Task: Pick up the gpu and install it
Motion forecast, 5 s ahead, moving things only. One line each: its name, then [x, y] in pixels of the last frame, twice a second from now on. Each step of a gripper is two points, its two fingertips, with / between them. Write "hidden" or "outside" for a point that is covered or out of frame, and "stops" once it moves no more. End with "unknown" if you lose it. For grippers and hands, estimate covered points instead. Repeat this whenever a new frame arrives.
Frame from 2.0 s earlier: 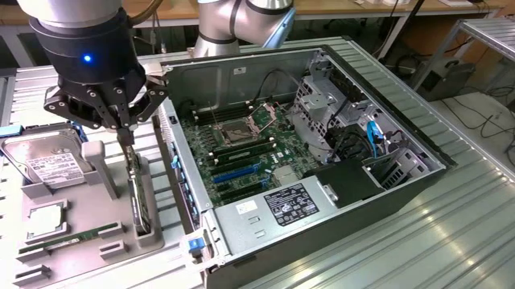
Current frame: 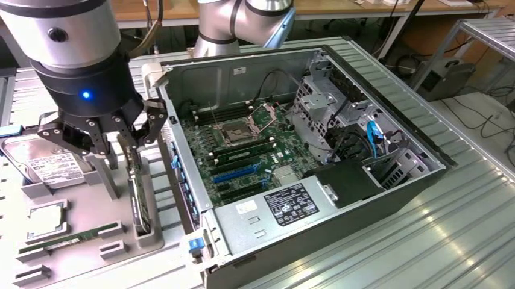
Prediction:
gripper: [136, 159]/[116, 163] [139, 166]/[119, 170] [141, 173]/[122, 177] [142, 177]/[124, 181] [143, 182]/[125, 186] [145, 185]/[122, 190] [145, 186]/[122, 191] [143, 185]/[121, 190] [143, 185]/[121, 190] [143, 187]/[122, 192] [144, 188]/[123, 194]

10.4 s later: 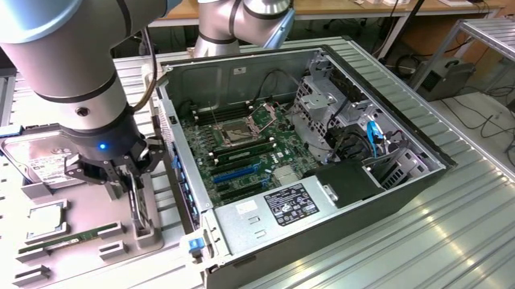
graphics card: [134, 189] [132, 183] [131, 176] [132, 163] [133, 150] [134, 137] [145, 123] [163, 116] [181, 112] [200, 112] [216, 112]
gripper: [139, 184]/[129, 187] [137, 180]/[127, 183] [134, 173]/[123, 175] [132, 156]/[120, 159] [133, 146]/[121, 149] [138, 135]/[125, 137] [151, 118]/[137, 121] [169, 109]/[155, 111] [186, 106]/[173, 108] [203, 104]/[191, 106] [219, 105]/[207, 106]

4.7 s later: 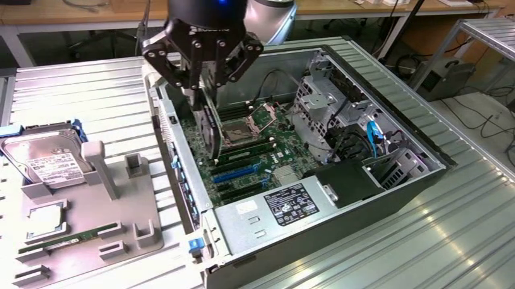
graphics card: [207, 112] [222, 113] [238, 114] [246, 114] [252, 113] [259, 113] stops
gripper: [209, 104]/[197, 106] [225, 106]/[213, 107] [242, 107]/[231, 109] [253, 106]/[243, 107] [263, 105]/[253, 107] [264, 107]/[255, 108] stops

